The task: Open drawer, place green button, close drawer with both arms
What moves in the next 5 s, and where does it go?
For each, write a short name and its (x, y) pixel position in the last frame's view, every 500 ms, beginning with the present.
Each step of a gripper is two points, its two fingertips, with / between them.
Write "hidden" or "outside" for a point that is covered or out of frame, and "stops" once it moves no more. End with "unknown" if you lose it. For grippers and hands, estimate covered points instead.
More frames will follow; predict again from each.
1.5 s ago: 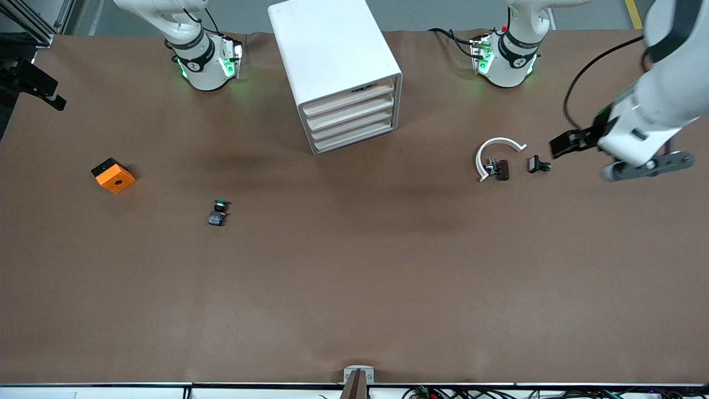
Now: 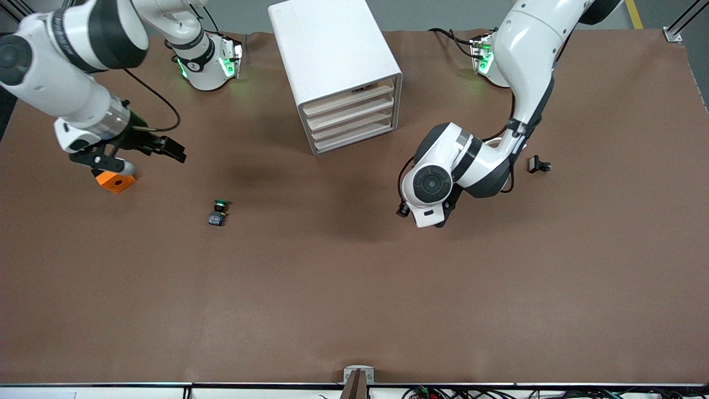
green push button: (218, 213) (218, 213) (218, 213) (218, 213) (218, 213) (218, 213) (218, 205) (218, 194) (226, 181) (240, 170) (261, 156)
white cabinet drawer: (345, 106) (345, 106) (345, 106) (345, 106) (345, 106) (345, 106) (345, 106) (345, 106) (348, 114) (353, 125) (358, 134)
robot's left gripper: (403, 204)/(417, 178) (395, 200)/(393, 171) (381, 187)/(377, 160) (374, 158)/(371, 133) (365, 147)/(363, 124) (361, 133)/(359, 117) (355, 123)/(354, 112) (356, 118)/(355, 116) (360, 127)/(360, 125) (369, 146)/(369, 144) (372, 157)/(371, 153)
robot's right gripper: (152, 153)/(183, 159) (176, 175)/(207, 178) (190, 203)/(218, 204) (193, 212)/(221, 214) (199, 214)/(226, 218) (208, 216)/(224, 219) (212, 216)/(223, 219) (211, 198)/(223, 203) (213, 182)/(224, 190) (221, 169)/(231, 179) (255, 154)/(264, 166)

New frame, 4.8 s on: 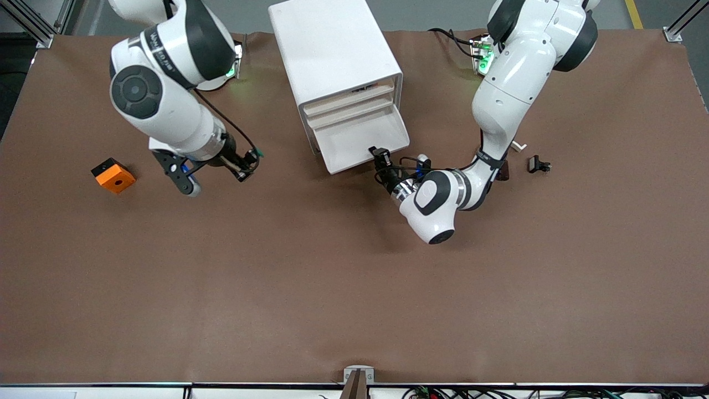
green push button: (248, 163) (280, 145) (319, 136) (345, 137) (371, 138) (379, 142) stops
robot's left gripper: (371, 150)/(370, 148) (376, 172)/(374, 158) (387, 202)/(387, 175) (456, 244)/(457, 207) (519, 248)/(521, 211) (555, 250)/(576, 219) (584, 231)/(618, 209) (549, 210)/(584, 195) (467, 200)/(500, 192) (414, 194)/(443, 187) (392, 192)/(420, 183)
robot's right gripper: (238, 162)/(248, 173) (274, 143)/(282, 156) (311, 134)/(317, 147) (344, 133)/(349, 146) (365, 135)/(368, 147) (372, 138)/(375, 149) (373, 139)/(376, 151) (370, 131)/(379, 156) (356, 129)/(379, 150) (345, 148)/(376, 154) (328, 171)/(359, 167)

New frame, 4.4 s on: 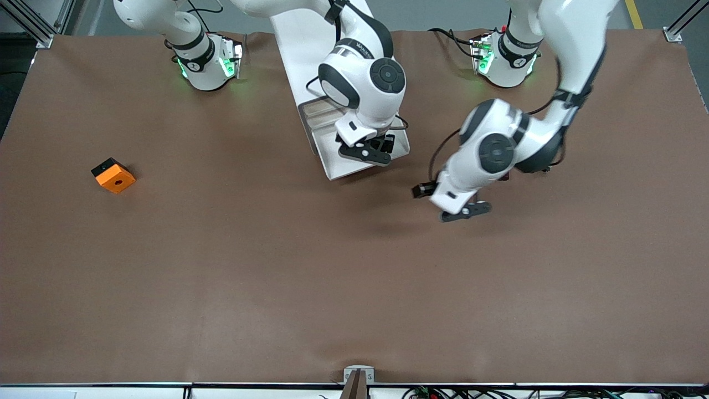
white cabinet drawer: (359, 137) (359, 137) (359, 137) (355, 131) (349, 116) (345, 108) stops
robot's left gripper: (421, 195)/(450, 188) (392, 191)/(420, 183) (380, 182)/(407, 174) (368, 170)/(394, 161) (356, 150)/(382, 141) (347, 134)/(373, 125) (346, 136)/(372, 126) (367, 184)/(393, 170) (459, 226)/(486, 208) (552, 206)/(591, 195) (604, 158)/(651, 149)
robot's right gripper: (346, 146)/(376, 153) (331, 168)/(361, 164) (298, 198)/(330, 190) (237, 227)/(274, 219) (175, 225)/(214, 222) (108, 198)/(150, 200) (66, 179)/(110, 180) (47, 159)/(93, 160) (35, 148)/(82, 150) (29, 131)/(77, 133) (29, 118)/(76, 123)

